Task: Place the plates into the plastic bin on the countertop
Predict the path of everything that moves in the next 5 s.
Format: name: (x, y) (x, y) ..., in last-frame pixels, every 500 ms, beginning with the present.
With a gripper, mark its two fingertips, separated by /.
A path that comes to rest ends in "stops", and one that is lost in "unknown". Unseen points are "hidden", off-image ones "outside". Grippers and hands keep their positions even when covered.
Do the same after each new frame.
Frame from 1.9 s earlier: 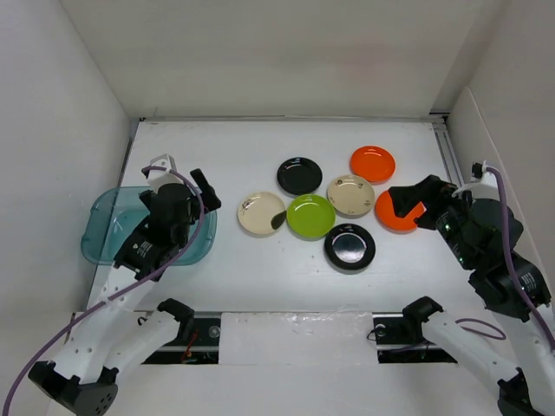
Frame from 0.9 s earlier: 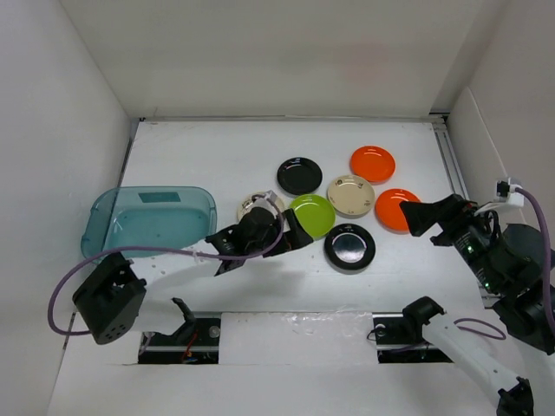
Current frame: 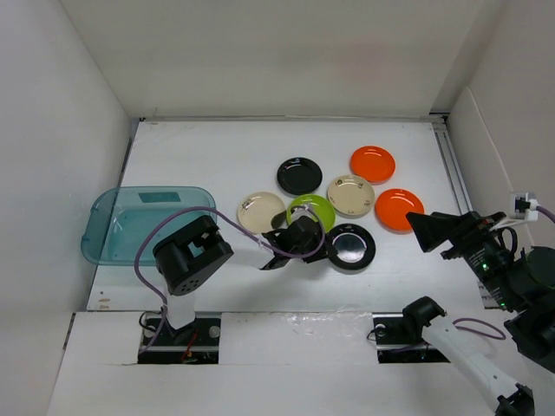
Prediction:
black plate 1: (349, 247) (355, 250) (356, 224) (238, 187) (178, 204) (178, 224) (179, 231) stops
robot's left gripper: (329, 254)/(336, 252) (334, 252)/(335, 252) (339, 238)/(340, 238) (224, 175)/(225, 174) (162, 217)/(163, 215) (156, 237)/(171, 210) (189, 193)/(208, 174) (206, 151)/(228, 135) (266, 139)/(291, 129) (268, 167)/(287, 157) (280, 175)/(286, 172)
robot's right gripper: (409, 211)/(433, 211) (409, 211)/(433, 211) (412, 210)/(435, 210) (408, 210)/(432, 210) (393, 209)/(416, 208) (392, 210)/(415, 207) (381, 206)/(404, 206) (373, 187)/(399, 191) (380, 189)/(405, 191) (372, 200)/(395, 200) (371, 203)/(394, 202)

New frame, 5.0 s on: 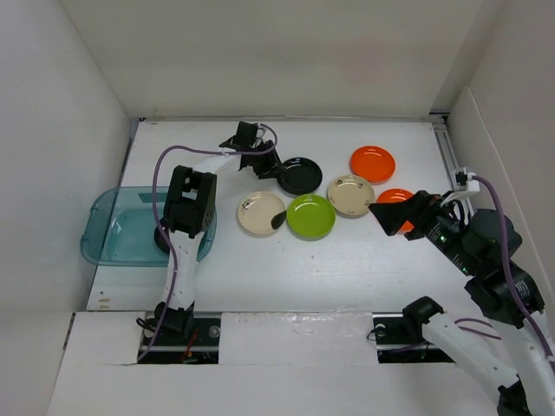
black plate 2: (299, 176) (293, 165) (199, 146) (176, 198) (179, 227) (179, 230) (179, 231) (179, 231) (179, 231) (179, 231) hidden
beige floral plate: (350, 195) (350, 195) (350, 195) (350, 195) (350, 195) (350, 195) (350, 195) (350, 195) (350, 195) (351, 194) (333, 157)
robot's left gripper: (280, 175)/(286, 172) (278, 169)/(279, 168) (180, 154)/(181, 153) (159, 215)/(159, 213) (159, 240)/(167, 226) (154, 189)/(176, 164) (281, 154)/(306, 151) (310, 177)/(329, 174) (329, 186)/(340, 185) (333, 185)/(334, 185) (323, 160)/(324, 160)
robot's right gripper: (371, 203)/(394, 202) (372, 204)/(395, 203) (377, 208)/(400, 205) (374, 216)/(396, 208) (378, 220)/(399, 209) (378, 217)/(399, 207) (374, 211)/(397, 203) (374, 213)/(396, 206) (378, 215)/(400, 206) (382, 218)/(404, 208) (384, 219)/(405, 209)

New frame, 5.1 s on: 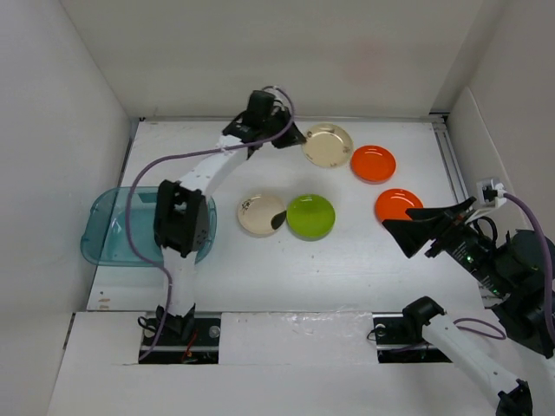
beige floral plate: (327, 145) (174, 164) (180, 210) (179, 222) (179, 230) stops
green plate: (310, 216) (310, 216) (310, 216) (310, 216) (310, 216) (310, 216) (311, 215) (313, 206) (309, 190) (283, 192) (215, 169)
robot's left gripper: (303, 140)/(304, 139) (153, 177)/(153, 176) (159, 223)/(160, 222) (153, 228)/(159, 217) (163, 212)/(182, 188) (184, 166)/(202, 148) (214, 148)/(233, 134) (226, 162)/(246, 150) (257, 180)/(276, 172) (266, 179)/(267, 179) (197, 157)/(198, 157)
robot's right gripper: (385, 218)/(406, 208) (381, 222)/(401, 210) (374, 223)/(393, 209) (374, 223)/(393, 209) (369, 214)/(389, 206) (326, 223)/(348, 232) (327, 217)/(340, 224) (339, 213)/(339, 213) (329, 193)/(329, 193) (303, 191)/(307, 194) (308, 196)/(326, 205)

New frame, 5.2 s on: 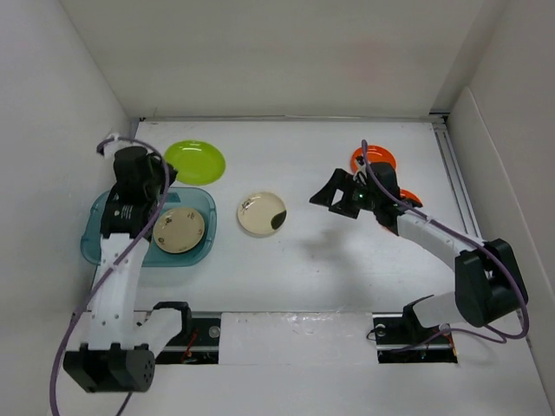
green plate: (194, 162) (176, 207) (182, 220) (180, 225) (180, 225) (180, 225) (180, 225) (180, 226) (180, 227) hidden hidden
cream plate with dark patch: (261, 213) (261, 213) (261, 213) (260, 213) (253, 206) (235, 198) (204, 204) (178, 214) (180, 222) stops
robot's left gripper: (167, 169)/(168, 168) (154, 215)/(155, 214) (146, 227)/(164, 203) (151, 219)/(173, 194) (167, 192)/(192, 174) (196, 200)/(213, 190) (186, 203)/(187, 202) (152, 223)/(157, 215) (156, 226)/(175, 199) (228, 181)/(254, 169) (292, 187)/(317, 183)
robot's right gripper: (311, 199)/(329, 208) (313, 199)/(331, 207) (307, 211)/(324, 219) (284, 209)/(295, 215) (280, 213)/(280, 213) (251, 188)/(251, 188) (241, 196)/(261, 201) (275, 206)/(296, 210) (321, 181)/(341, 191) (390, 152)/(408, 170) (390, 163)/(400, 175)

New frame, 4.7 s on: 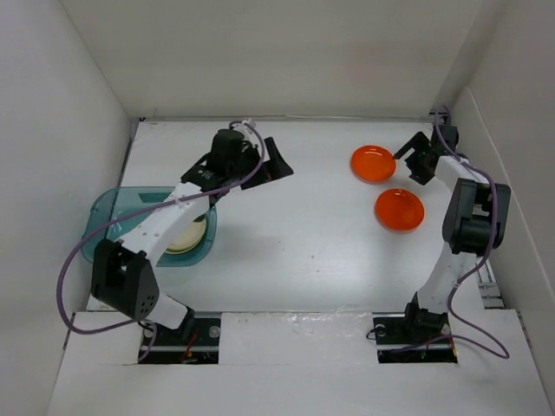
orange plate 1: (373, 164) (369, 158) (350, 164) (311, 166) (285, 159) (186, 175) (181, 213) (178, 227) stops
orange plate 2: (399, 210) (399, 210) (399, 210) (399, 210) (399, 210) (399, 210) (399, 210) (399, 210) (399, 210) (399, 209) (391, 199)
robot's left gripper: (267, 179)/(293, 171) (289, 184)/(314, 179) (289, 186)/(316, 179) (297, 177)/(300, 176) (277, 162)/(278, 161) (163, 189)/(164, 187) (172, 225)/(177, 219) (168, 220)/(188, 195) (281, 184)/(308, 179) (288, 182)/(315, 176) (289, 182)/(315, 177)
robot's right gripper: (394, 158)/(410, 176) (390, 167)/(391, 169) (368, 167)/(368, 167) (334, 171)/(334, 171) (317, 165)/(332, 176) (314, 195)/(332, 205) (329, 193)/(349, 198) (363, 198)/(382, 209) (397, 223)/(409, 248) (410, 218)/(417, 234) (407, 216)/(407, 216)

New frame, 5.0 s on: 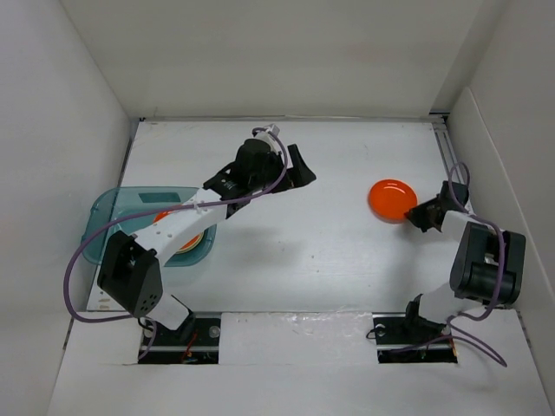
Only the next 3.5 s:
orange plate 2: (393, 199) (342, 187) (322, 185) (229, 159) (169, 201) (177, 227) stops
robot's left gripper: (289, 182)/(315, 176) (299, 192)/(324, 188) (306, 184)/(308, 184) (200, 164)/(202, 162) (157, 212)/(159, 210) (145, 223)/(166, 197) (140, 211)/(168, 188) (136, 223)/(167, 206)
robot's right gripper: (408, 216)/(408, 216) (362, 198)/(362, 198) (334, 194)/(344, 202) (320, 203)/(337, 216) (307, 214)/(325, 224) (314, 209)/(332, 217) (341, 196)/(364, 198) (417, 215)/(441, 214)

